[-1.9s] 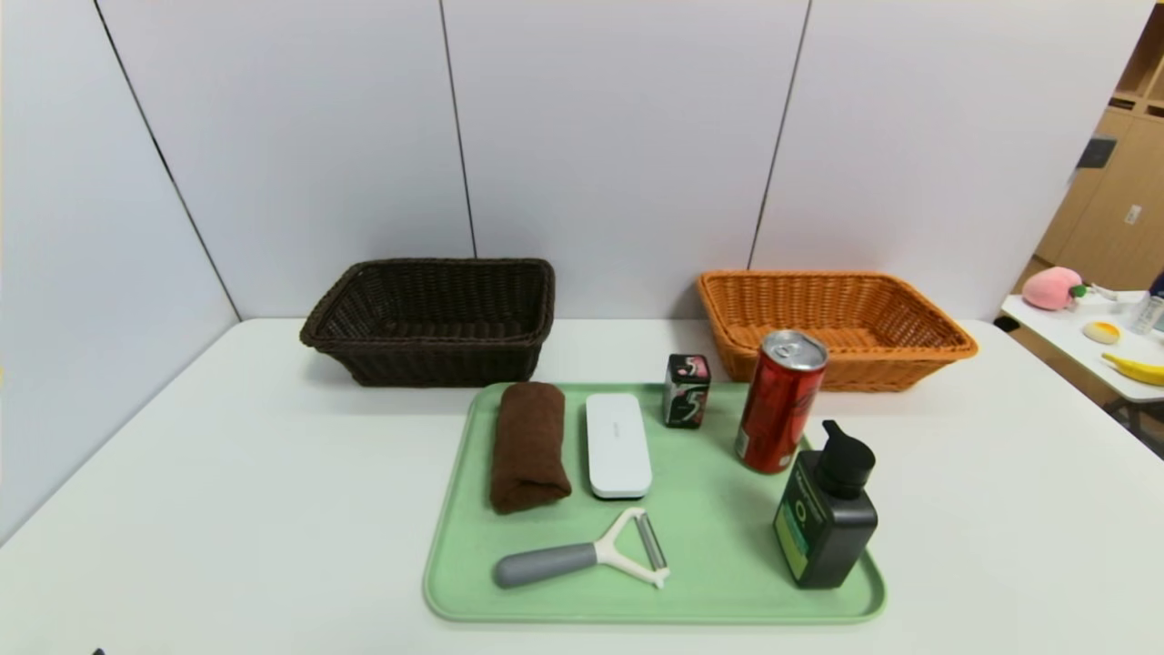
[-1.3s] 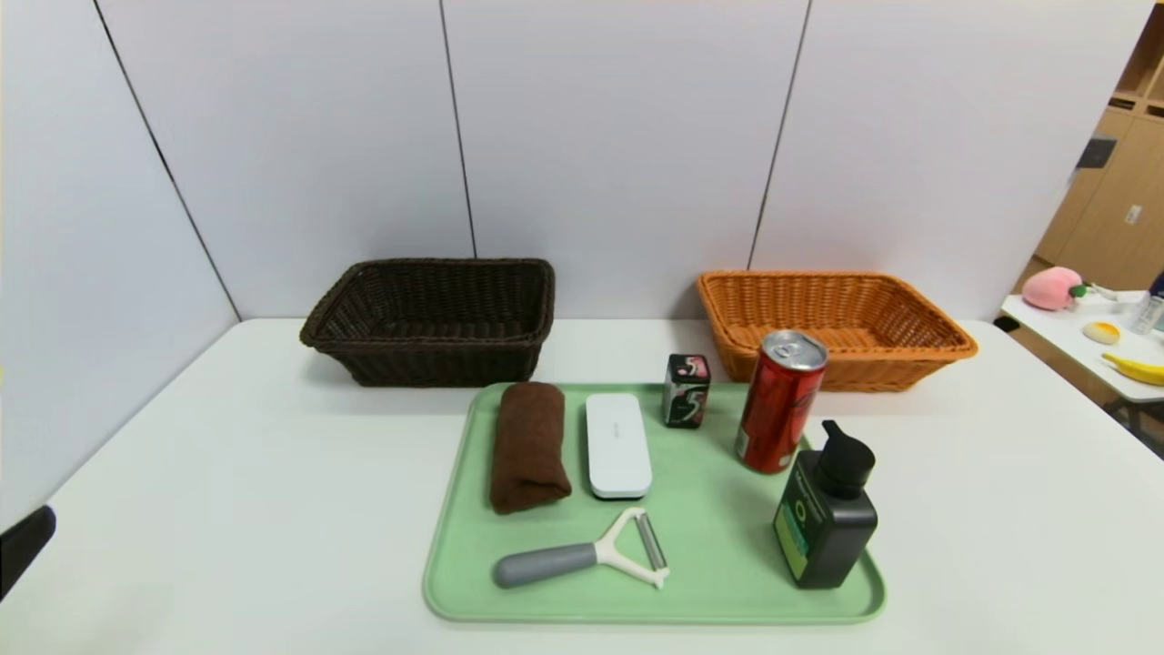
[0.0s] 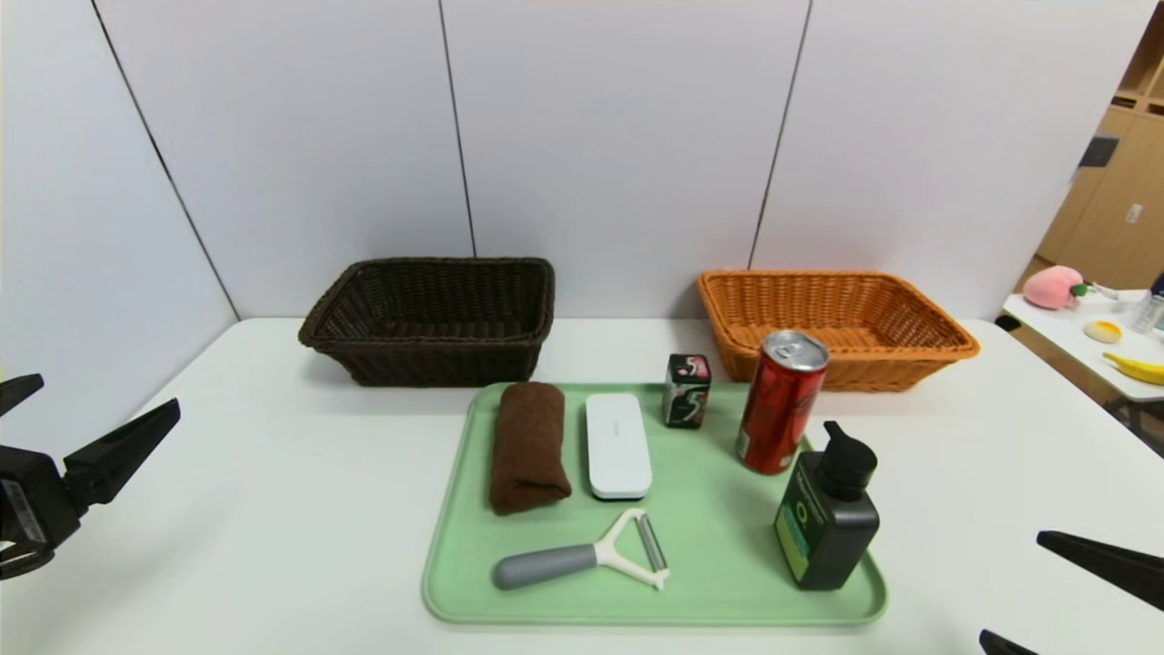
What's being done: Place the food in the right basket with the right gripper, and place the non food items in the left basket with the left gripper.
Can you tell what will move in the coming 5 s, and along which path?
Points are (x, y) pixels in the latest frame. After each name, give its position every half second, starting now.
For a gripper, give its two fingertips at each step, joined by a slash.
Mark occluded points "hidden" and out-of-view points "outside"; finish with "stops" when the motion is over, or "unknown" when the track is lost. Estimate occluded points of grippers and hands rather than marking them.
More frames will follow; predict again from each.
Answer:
black pump bottle: (826, 511) (826, 511) (826, 511) (826, 511) (831, 514) (844, 511) (880, 459) (954, 250) (888, 160) (648, 130) (499, 172)
robot's left gripper: (21, 397)/(155, 414) (15, 407)/(150, 425) (19, 416)/(153, 434) (22, 427)/(156, 445) (20, 431)/(154, 448) (19, 438)/(153, 457) (19, 452)/(153, 471) (12, 453)/(147, 471) stops
robot's right gripper: (1005, 653)/(1058, 558) (910, 597)/(963, 527) (832, 552)/(887, 497) (806, 517)/(869, 475) (802, 524)/(853, 489) (822, 520)/(843, 504) (853, 479)/(874, 460) (932, 245)/(960, 238) (872, 151)/(899, 147) (619, 116)/(645, 111) (464, 180)/(492, 173)

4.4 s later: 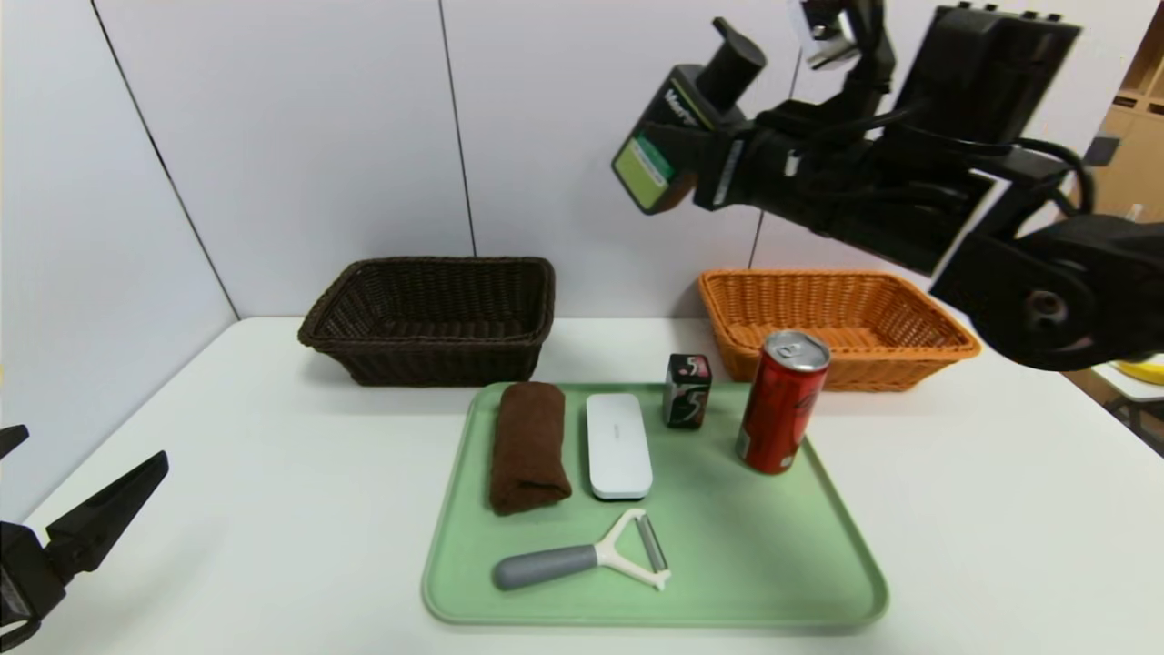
black pump bottle: (682, 124) (513, 154) (482, 262) (507, 273) (480, 304) (440, 337) stops
robot's left gripper: (8, 450)/(144, 468) (6, 456)/(141, 475) (7, 455)/(142, 475) (9, 460)/(143, 480) (4, 457)/(139, 477) (2, 460)/(138, 481) (5, 466)/(140, 486) (20, 483)/(152, 504) (30, 498)/(159, 519) (35, 505)/(163, 526) (41, 510)/(166, 533)
robot's right gripper: (660, 127)/(686, 122) (485, 147)/(513, 141) (462, 261)/(487, 251) (492, 273)/(516, 263) (479, 263)/(527, 242) (496, 197)/(562, 168) (593, 119)/(671, 92) (685, 118)/(774, 97) (783, 214)/(877, 188) (836, 364)/(924, 336) (803, 408)/(883, 389)

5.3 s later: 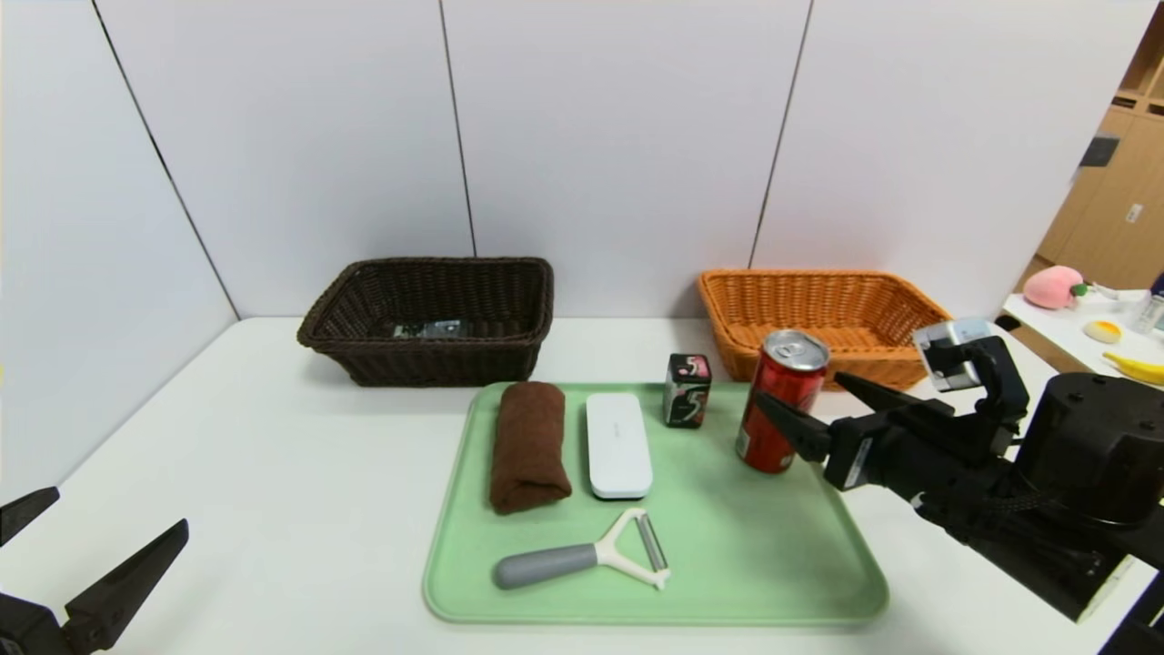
red soda can: (780, 402) (780, 402) (781, 402) (784, 401) (792, 394) (842, 319) (905, 228) (939, 206) (906, 244) (890, 275) (875, 306)
robot's right gripper: (771, 401)/(848, 384) (750, 411)/(822, 395) (746, 421)/(817, 406) (762, 415)/(799, 408) (765, 414)/(801, 407) (796, 351)/(833, 345) (876, 238)/(921, 236) (907, 218)/(952, 217) (891, 259)/(932, 259) (887, 276)/(927, 276) (878, 275)/(938, 276)

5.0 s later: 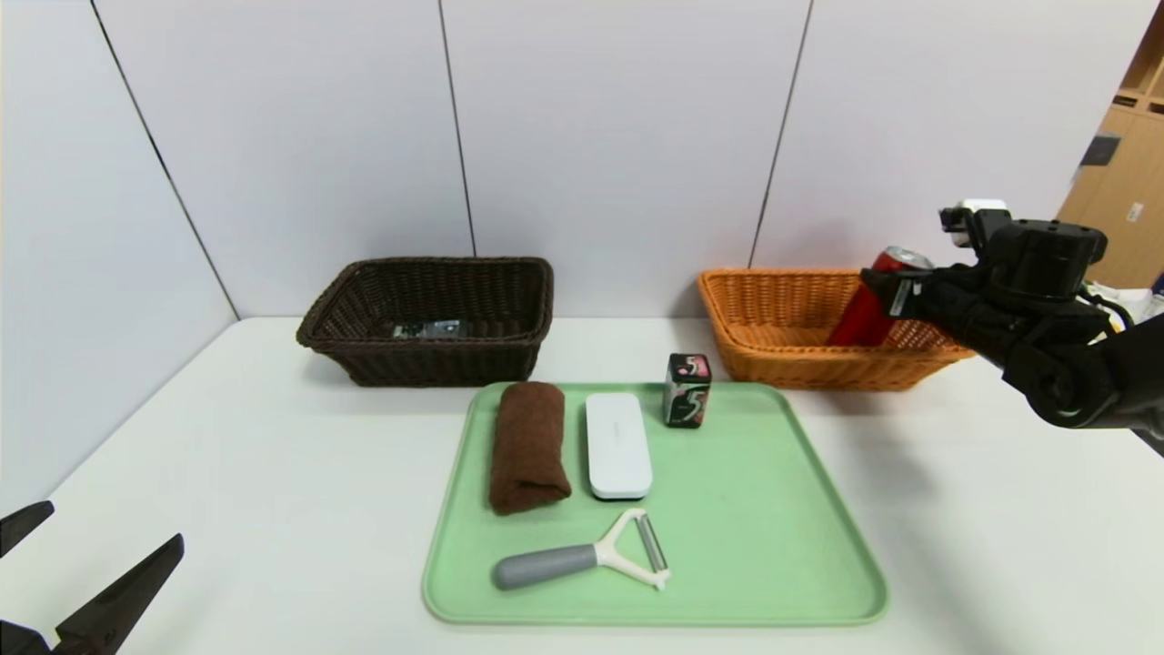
small black gum box: (686, 391) (686, 391) (686, 391) (686, 391) (686, 391) (686, 391) (686, 391) (686, 391) (686, 391) (689, 391) (699, 369)
robot's left gripper: (32, 528)/(158, 553) (31, 528)/(157, 553) (28, 528)/(154, 554) (27, 533)/(153, 559) (27, 539)/(153, 565) (29, 548)/(154, 575) (24, 565)/(149, 594) stops
robot's right gripper: (878, 275)/(938, 276) (885, 247)/(962, 245) (825, 182)/(913, 168) (758, 275)/(841, 249) (726, 345)/(806, 325) (689, 410)/(765, 385) (671, 416)/(743, 393) (664, 401)/(734, 383) (663, 391)/(723, 376) (678, 388)/(706, 381) (680, 378)/(710, 368)

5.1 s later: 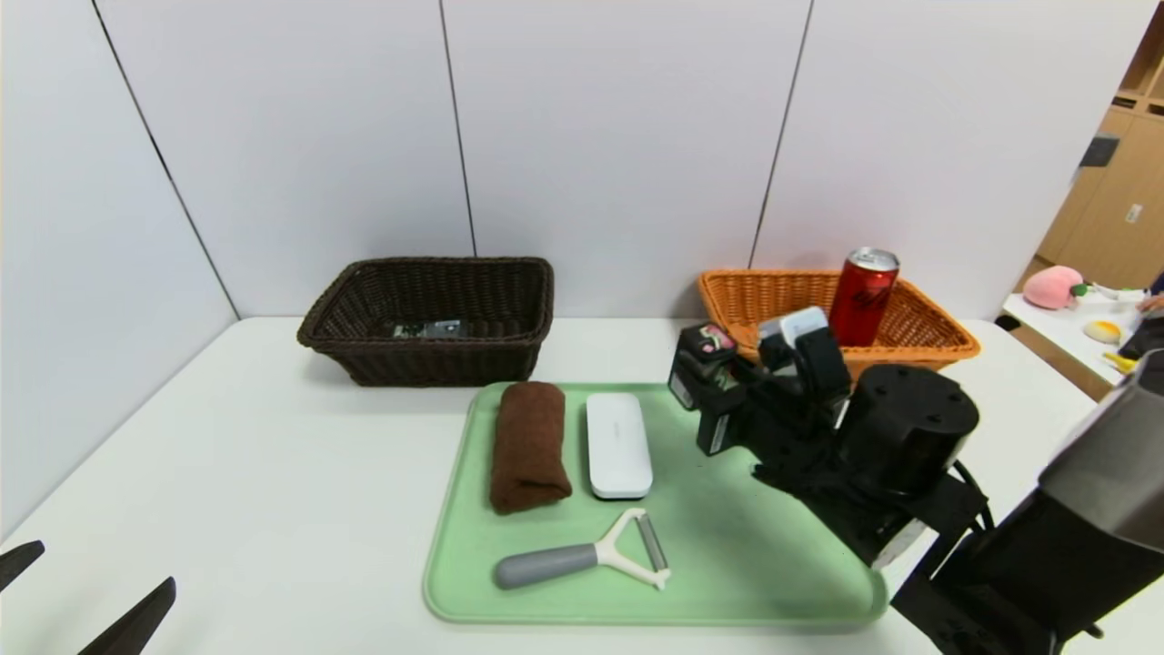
small black gum box: (700, 366) (810, 262) (812, 261) (814, 285) (817, 312) (820, 338) (820, 340) (820, 340) (820, 340) hidden hidden
robot's left gripper: (23, 569)/(147, 599) (16, 568)/(141, 599) (9, 584)/(134, 618) (0, 591)/(124, 629) outside/(107, 603) outside/(77, 469) (33, 330)/(160, 348) (115, 329)/(229, 350) (135, 334)/(245, 357) (160, 308)/(264, 348) (300, 369)/(398, 399)
robot's right gripper: (688, 367)/(719, 356) (794, 256)/(828, 251) (803, 255)/(834, 253) (797, 259)/(828, 258) (794, 261)/(840, 260) (787, 266)/(851, 264) (795, 243)/(870, 240) (768, 228)/(853, 217) (730, 260)/(815, 241) (746, 304)/(831, 281) (828, 283)/(923, 266)

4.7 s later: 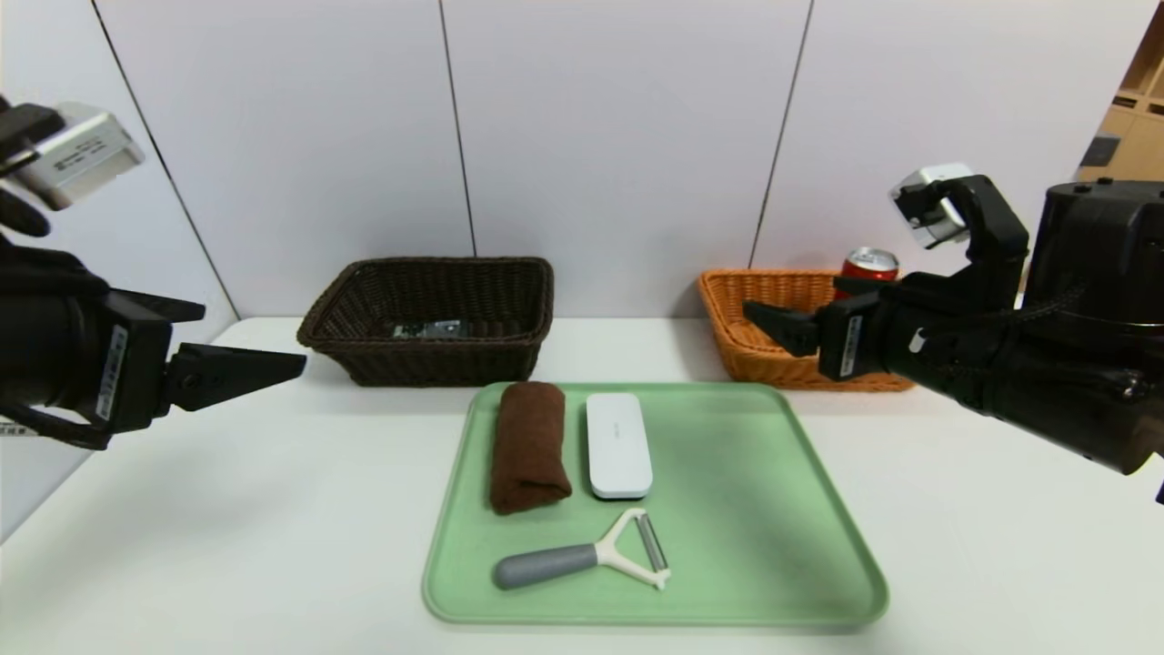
rolled brown towel: (529, 446) (529, 446) (529, 446) (529, 446) (529, 446) (529, 446) (524, 449) (497, 399) (458, 253) (409, 251) (393, 269)
robot's left gripper: (188, 313)/(287, 356) (330, 389)/(432, 411) (389, 393)/(485, 402) (450, 399)/(540, 412) (475, 408)/(559, 421) (490, 410)/(566, 421) (512, 417)/(535, 421) (499, 372)/(514, 375) (447, 221)/(462, 224) (397, 224)/(410, 227) (363, 248)/(396, 256)
robot's right gripper: (759, 309)/(846, 286) (897, 273)/(1002, 261) (1047, 270)/outside (1089, 298)/outside (1096, 307)/outside (1099, 302)/outside (1102, 299)/outside (1094, 307)/outside (1078, 332)/outside (1070, 338)/outside (1069, 337)/outside

